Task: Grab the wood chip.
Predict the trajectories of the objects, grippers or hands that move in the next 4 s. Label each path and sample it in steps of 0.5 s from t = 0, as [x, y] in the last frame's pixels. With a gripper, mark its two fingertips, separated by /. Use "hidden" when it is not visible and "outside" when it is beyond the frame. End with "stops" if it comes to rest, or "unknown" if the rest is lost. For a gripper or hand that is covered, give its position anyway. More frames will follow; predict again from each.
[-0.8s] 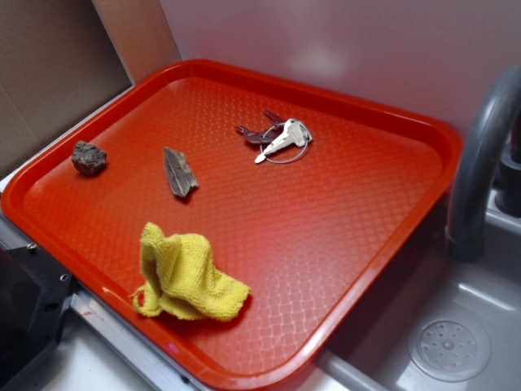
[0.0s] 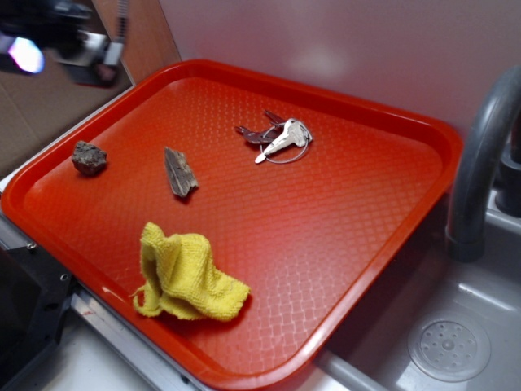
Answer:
brown wood chip: [179, 172] [179, 172] [179, 172] [170, 179] [168, 179] [178, 177] [186, 173] [169, 175] [106, 147]
robot's right gripper: [41, 63]/[101, 74] [120, 144]/[175, 131] [141, 162]/[196, 153] [138, 174]/[195, 169] [149, 188]/[206, 183] [170, 187]/[213, 183] [180, 183]/[211, 181] [173, 181]/[204, 182] [122, 165]/[143, 175]

